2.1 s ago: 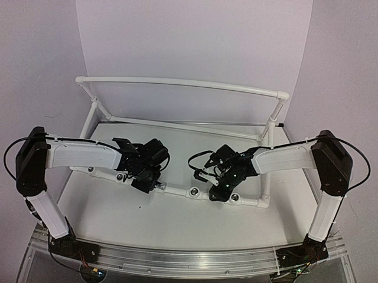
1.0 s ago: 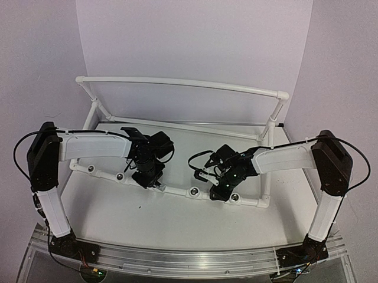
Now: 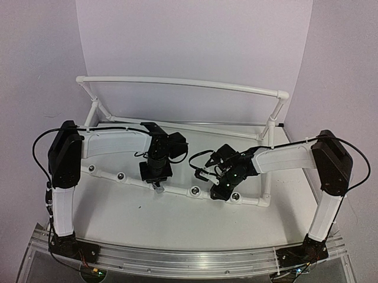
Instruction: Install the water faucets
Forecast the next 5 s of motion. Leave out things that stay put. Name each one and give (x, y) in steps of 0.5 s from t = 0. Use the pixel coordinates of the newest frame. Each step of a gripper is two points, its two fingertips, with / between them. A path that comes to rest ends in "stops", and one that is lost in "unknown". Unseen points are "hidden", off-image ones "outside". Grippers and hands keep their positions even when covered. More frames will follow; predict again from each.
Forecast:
left gripper: (154, 186)/(159, 185) (151, 187)/(161, 182) (148, 188)/(163, 180) (152, 189)/(162, 183) (153, 189)/(160, 185) (152, 188)/(158, 187) (150, 187)/(157, 189) (143, 182)/(158, 186) (131, 181)/(157, 182) (135, 190)/(161, 184) (138, 190)/(163, 187)

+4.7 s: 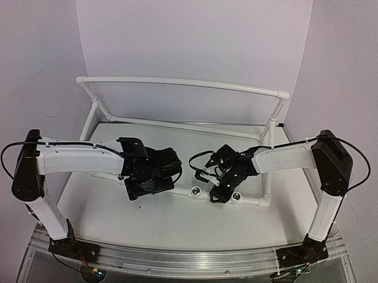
left gripper: (139, 192)/(165, 185) (137, 188)/(162, 189) (137, 187)/(161, 193) (133, 186)/(157, 192) (129, 184)/(153, 191) (125, 181)/(149, 188) (124, 178)/(147, 185) (123, 176)/(147, 183) (124, 174)/(148, 182) (125, 170)/(148, 179) (121, 166)/(146, 169)

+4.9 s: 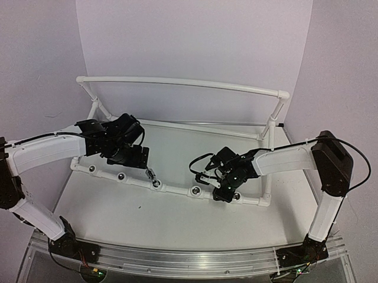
chrome faucet: (152, 176) (153, 176) (154, 175) (156, 176) (158, 178) (159, 182) (159, 185) (154, 187) hidden (150, 182) (151, 177)
left gripper: (120, 165)/(145, 169) (124, 172)/(148, 171) (128, 177)/(150, 172) (137, 173)/(154, 171) (147, 170)/(161, 171) (157, 173)/(169, 176) (157, 178)/(168, 183) (150, 183)/(161, 188) (144, 188)/(155, 193) (135, 183)/(147, 187) (133, 177)/(147, 179)

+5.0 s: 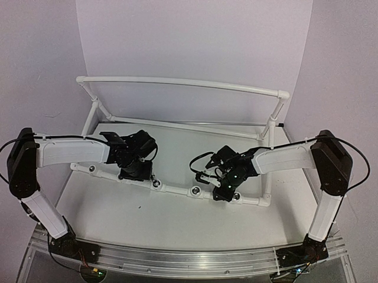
chrome faucet: (151, 177) (157, 178) (159, 185) (152, 187) (152, 187) hidden (150, 180) (153, 177) (157, 183) hidden hidden
left gripper: (133, 177)/(147, 179) (150, 171)/(162, 174) (156, 177)/(167, 183) (145, 184)/(156, 190) (142, 183)/(153, 189) (147, 186)/(159, 192) (137, 184)/(149, 188) (138, 177)/(150, 180) (152, 179)/(163, 183) (155, 185)/(166, 191) (146, 189)/(157, 195)

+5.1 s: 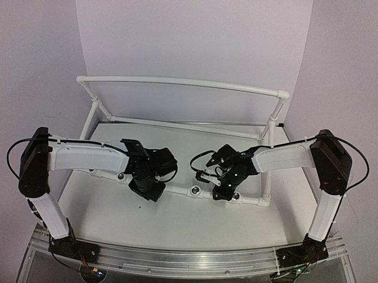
chrome faucet: hidden hidden hidden (151, 179) hidden hidden hidden (151, 179) (155, 175) (157, 173) (157, 173)
left gripper: (143, 189)/(154, 196) (151, 187)/(162, 192) (139, 187)/(150, 193) (137, 179)/(148, 184) (137, 181)/(149, 186) (138, 185)/(149, 190) (138, 189)/(149, 194) (137, 183)/(148, 188) (140, 177)/(150, 183) (139, 170)/(151, 176) (143, 158)/(165, 162)

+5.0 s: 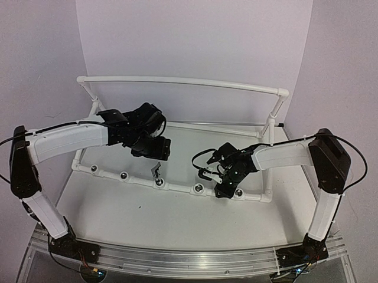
chrome faucet: (157, 173) (156, 173) (152, 177) (151, 179) (151, 179) (153, 176) (157, 173) stops
left gripper: (143, 158)/(165, 162) (139, 164)/(161, 164) (137, 166)/(158, 165) (132, 174)/(152, 172) (126, 186)/(144, 186) (129, 182)/(145, 182) (134, 174)/(149, 175) (136, 176)/(150, 179) (132, 170)/(148, 170) (130, 176)/(146, 172) (133, 179)/(151, 173)
right gripper: (217, 198)/(219, 190) (217, 198)/(219, 190) (217, 198)/(219, 190) (217, 198)/(219, 190) (217, 198)/(219, 190) (217, 198)/(219, 190) (217, 198)/(219, 190) (217, 198)/(219, 190) (215, 194)/(217, 187) (193, 159)/(196, 152) (168, 173)/(171, 166)

